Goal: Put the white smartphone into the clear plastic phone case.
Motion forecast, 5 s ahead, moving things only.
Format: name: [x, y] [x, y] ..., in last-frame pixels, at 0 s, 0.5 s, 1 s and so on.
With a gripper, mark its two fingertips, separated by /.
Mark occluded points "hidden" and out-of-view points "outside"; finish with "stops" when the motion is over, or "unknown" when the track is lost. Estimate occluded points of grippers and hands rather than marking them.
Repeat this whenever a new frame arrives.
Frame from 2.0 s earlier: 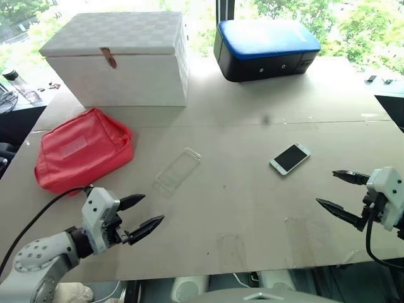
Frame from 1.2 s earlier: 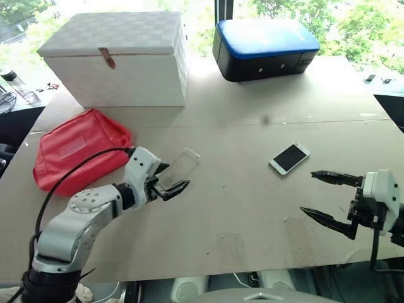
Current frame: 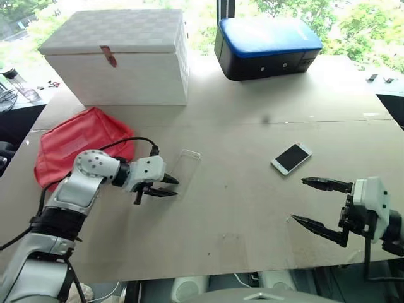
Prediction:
clear plastic phone case: [184, 172] [193, 164] [214, 169] [217, 168] [210, 168] [220, 178] [224, 181] [222, 182] [217, 183] stops
white smartphone: [292, 158] [297, 160] [290, 158] [295, 159] [293, 159] [292, 158] [293, 158] [292, 158] [285, 157] stops
left gripper: [179, 183]/[178, 194] [206, 179]/[207, 182] [227, 174]/[226, 180] [218, 164]/[213, 178] [213, 171]/[212, 178] [230, 176]/[235, 189] [226, 163]/[236, 186] [219, 156]/[232, 179] [217, 158]/[230, 181] [215, 159]/[228, 181] [214, 161]/[227, 183]
right gripper: [301, 180]/[291, 215] [303, 180]/[294, 219] [303, 162]/[297, 202] [309, 154]/[306, 192] [313, 156]/[306, 191] [316, 153]/[300, 179] [307, 151]/[292, 169] [295, 147]/[287, 158] [287, 146]/[299, 160] [286, 144]/[297, 158] [283, 143]/[296, 158]

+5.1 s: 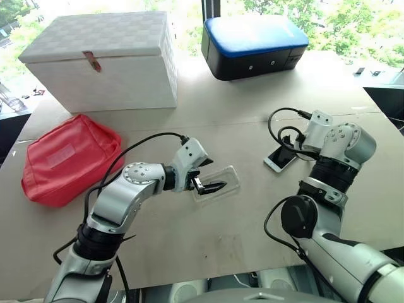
clear plastic phone case: [215, 183] [208, 184] [205, 186] [205, 187] [205, 187] [206, 187] [208, 187] [210, 186] [216, 185] [212, 185] [212, 185]
white smartphone: [283, 157] [272, 153] [266, 154] [263, 155] [263, 155] [265, 157] [270, 163] [280, 181] [282, 184] [254, 175] [231, 174]
left gripper: [213, 162]/[227, 183] [213, 163]/[227, 185] [208, 157]/[223, 180] [199, 151]/[215, 176] [185, 150]/[201, 176] [178, 150]/[196, 178] [174, 149]/[195, 175] [173, 156]/[193, 184] [177, 174]/[192, 205] [170, 188]/[184, 219] [164, 194]/[176, 226]
right gripper: [283, 143]/[295, 158] [273, 140]/[286, 153] [260, 145]/[279, 153] [251, 151]/[273, 153] [251, 152]/[274, 153] [253, 156]/[276, 154] [261, 161]/[278, 161] [277, 169]/[280, 193] [282, 173]/[285, 197] [253, 165]/[257, 187] [230, 162]/[237, 185]

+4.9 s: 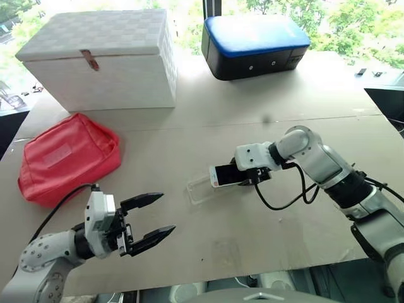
clear plastic phone case: [212, 185] [213, 184] [213, 184] [213, 186] [213, 188] [211, 189] [215, 187] [212, 188] [213, 188] [214, 177] [219, 168]
white smartphone: [233, 174] [225, 178] [225, 177] [226, 179] [226, 181] [225, 182] [227, 181] [226, 180] [224, 181] [214, 175] [220, 167]
left gripper: [164, 194]/[176, 227] [163, 193]/[177, 224] [164, 193]/[178, 225] [166, 194]/[179, 225] [167, 194]/[180, 226] [167, 194]/[181, 225] [168, 197]/[184, 223] [186, 207]/[188, 210] [191, 201]/[192, 203] [191, 186]/[191, 189] [201, 167]/[202, 170]
right gripper: [231, 162]/[238, 184] [223, 166]/[234, 187] [223, 165]/[233, 186] [224, 166]/[235, 189] [225, 166]/[236, 192] [217, 176]/[219, 179] [217, 178]/[219, 181] [243, 164]/[244, 166] [246, 170]/[247, 173] [237, 170]/[238, 173] [242, 160]/[243, 162]

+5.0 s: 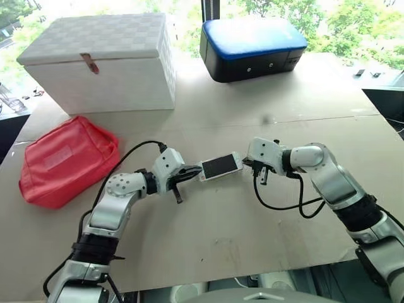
left gripper: [201, 167]/[202, 170] [184, 164]/[185, 166] [193, 165]/[193, 168] [194, 168]/[194, 170] [187, 167]/[187, 169] [190, 170]/[191, 172] [196, 171]/[197, 173] [197, 170]/[198, 173] [197, 170]/[198, 173] [197, 169]/[198, 172] [200, 162]/[201, 165]
right gripper: [242, 160]/[243, 162] [249, 162]/[249, 164] [239, 168]/[240, 170] [249, 164]/[250, 167] [221, 168]/[222, 171] [226, 157]/[227, 159] [252, 158]/[252, 161] [245, 165]/[246, 167] [246, 164]/[247, 166] [243, 162]/[244, 165] [247, 160]/[248, 163]

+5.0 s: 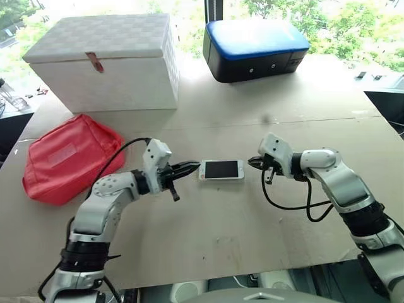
clear plastic phone case: [222, 170] [221, 172] [221, 174] [223, 175] [222, 176] [226, 175] stops
white smartphone: [222, 170] [221, 171] [221, 173] [223, 174] [222, 175] [226, 174] stops
left gripper: [200, 162]/[201, 165] [213, 170]/[214, 173] [217, 175]/[218, 178] [219, 178]/[220, 181] [219, 178]/[220, 181] [222, 175]/[222, 179] [220, 175]/[221, 178] [212, 173]/[216, 177] [193, 163]/[205, 170] [174, 154]/[194, 164] [160, 158]/[183, 170]
right gripper: [247, 160]/[248, 163] [239, 163]/[240, 166] [232, 168]/[233, 170] [230, 171]/[230, 174] [230, 172]/[230, 175] [241, 174]/[242, 177] [242, 176]/[243, 178] [250, 174]/[248, 179] [269, 165]/[261, 176] [288, 156]/[274, 173] [309, 158]/[291, 177]

